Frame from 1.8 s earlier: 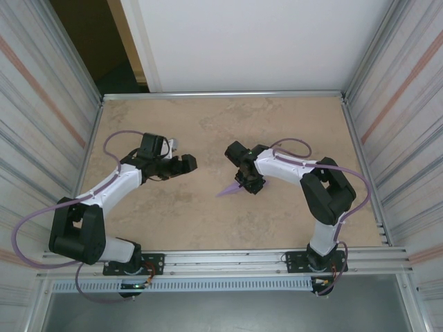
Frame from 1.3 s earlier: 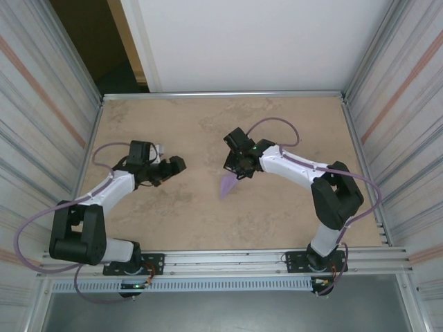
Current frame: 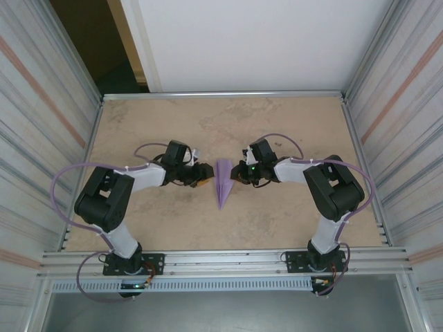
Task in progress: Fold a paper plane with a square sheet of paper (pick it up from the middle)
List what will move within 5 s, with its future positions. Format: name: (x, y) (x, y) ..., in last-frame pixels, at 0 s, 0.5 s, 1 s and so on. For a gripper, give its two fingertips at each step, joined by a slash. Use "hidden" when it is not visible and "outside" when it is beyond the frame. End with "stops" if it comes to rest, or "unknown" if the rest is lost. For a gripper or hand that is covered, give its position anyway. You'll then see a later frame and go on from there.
purple paper plane: (224, 180) (220, 180) (216, 179) (214, 178) (217, 177) (219, 175) stops
robot's left gripper: (208, 180)/(215, 176) (215, 177)/(215, 177) (209, 178)/(209, 178) (207, 183)/(207, 183) (207, 181)/(207, 181) (207, 181)/(207, 180) (209, 175)/(209, 175) stops
robot's right gripper: (230, 177)/(232, 177) (231, 177)/(232, 177) (237, 174)/(238, 175) (239, 178)/(241, 179) (224, 175)/(232, 177) (224, 179)/(224, 179) (237, 177)/(237, 177) (233, 176)/(242, 178) (219, 183)/(231, 183) (213, 185)/(224, 184) (219, 186)/(226, 186)

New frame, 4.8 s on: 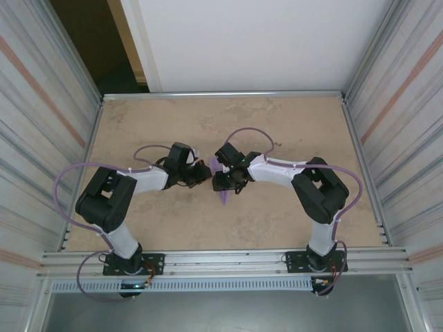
purple paper plane: (222, 175) (225, 172) (229, 167) (248, 146) stops
robot's left gripper: (213, 176)/(213, 176) (212, 176)/(212, 176) (199, 174)/(207, 169) (182, 178)/(197, 171) (180, 179)/(198, 171) (178, 180)/(198, 172) (177, 181)/(197, 173) (175, 165)/(195, 158) (142, 152)/(164, 142) (122, 164)/(146, 158) (130, 156)/(153, 156)
robot's right gripper: (217, 187)/(226, 186) (221, 186)/(226, 185) (231, 177)/(231, 177) (249, 152)/(250, 152) (249, 157)/(253, 157) (249, 159)/(254, 159) (248, 158)/(255, 158) (248, 152)/(256, 151) (282, 131)/(306, 135) (326, 156)/(349, 169) (308, 157)/(331, 163)

